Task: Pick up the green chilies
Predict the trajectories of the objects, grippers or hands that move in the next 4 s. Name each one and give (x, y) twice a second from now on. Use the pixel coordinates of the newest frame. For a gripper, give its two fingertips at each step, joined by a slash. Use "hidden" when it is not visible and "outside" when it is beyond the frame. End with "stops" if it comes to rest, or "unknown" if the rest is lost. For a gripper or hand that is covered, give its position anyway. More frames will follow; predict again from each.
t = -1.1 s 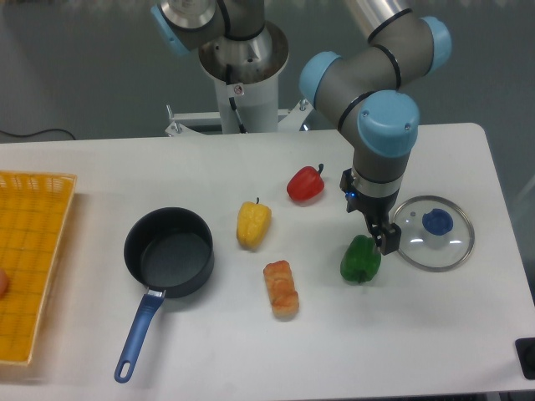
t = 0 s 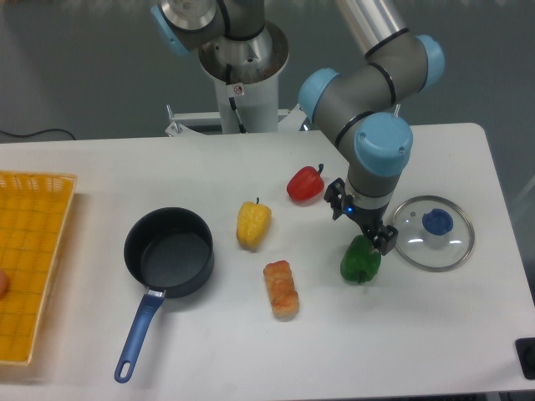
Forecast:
green bell pepper: (360, 259) (360, 259) (360, 259) (360, 259) (361, 260) (365, 263) (370, 261) (377, 251) (381, 245)
gripper: (369, 249)/(337, 218) (376, 255)/(335, 233) (397, 250)/(353, 237) (391, 259)/(347, 249) (385, 268)/(342, 257) (381, 272)/(346, 262) (384, 273)/(352, 262) (394, 260)/(363, 243) (401, 255)/(370, 235)

